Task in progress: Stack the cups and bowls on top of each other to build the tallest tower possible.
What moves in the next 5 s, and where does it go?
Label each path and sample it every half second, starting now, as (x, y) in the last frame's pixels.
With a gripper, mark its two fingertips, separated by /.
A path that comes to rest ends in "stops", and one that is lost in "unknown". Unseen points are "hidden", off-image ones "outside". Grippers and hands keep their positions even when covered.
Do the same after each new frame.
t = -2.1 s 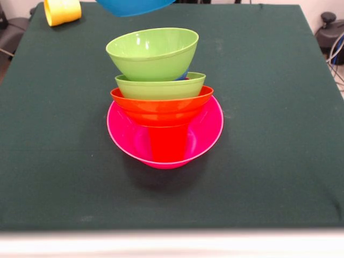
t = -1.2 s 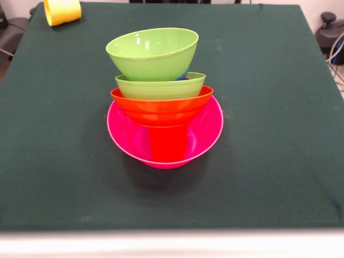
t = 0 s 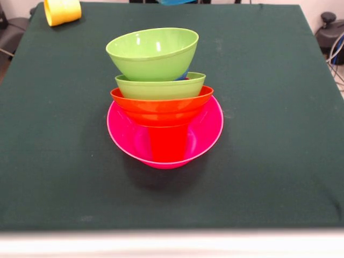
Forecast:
blue bowl: (175, 2) (214, 2) (208, 3) (187, 6) (164, 7) (164, 9) (168, 15) (129, 18) (102, 10) (126, 4) (145, 5)
gripper: outside outside outside outside outside outside outside (205, 1)/(205, 1) outside outside outside

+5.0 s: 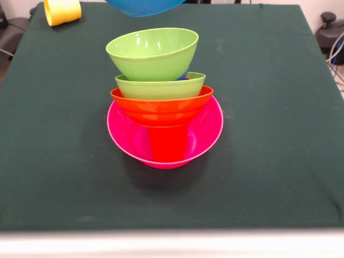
blue bowl: (145, 5) (148, 6) (146, 9) (147, 18) (156, 27) (158, 26) (141, 19) (124, 14) (127, 16) (134, 17) (137, 18)
gripper: outside outside outside (210, 2)/(210, 2) (218, 20)/(218, 20) (216, 18)/(216, 18) (200, 3)/(200, 3) outside (182, 5)/(182, 5) (185, 6)/(185, 6) (186, 7)/(186, 7)

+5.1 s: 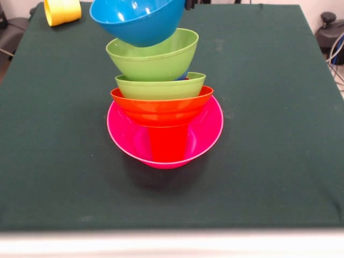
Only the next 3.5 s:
blue bowl: (138, 18) (141, 22) (141, 24) (141, 25) (141, 25) (149, 36) (160, 53) (159, 53)
gripper: (187, 8)/(187, 8) (189, 13)/(189, 13) (189, 17)/(189, 17) (189, 17)/(189, 17) (190, 17)/(190, 17) (201, 19)/(178, 16) stops

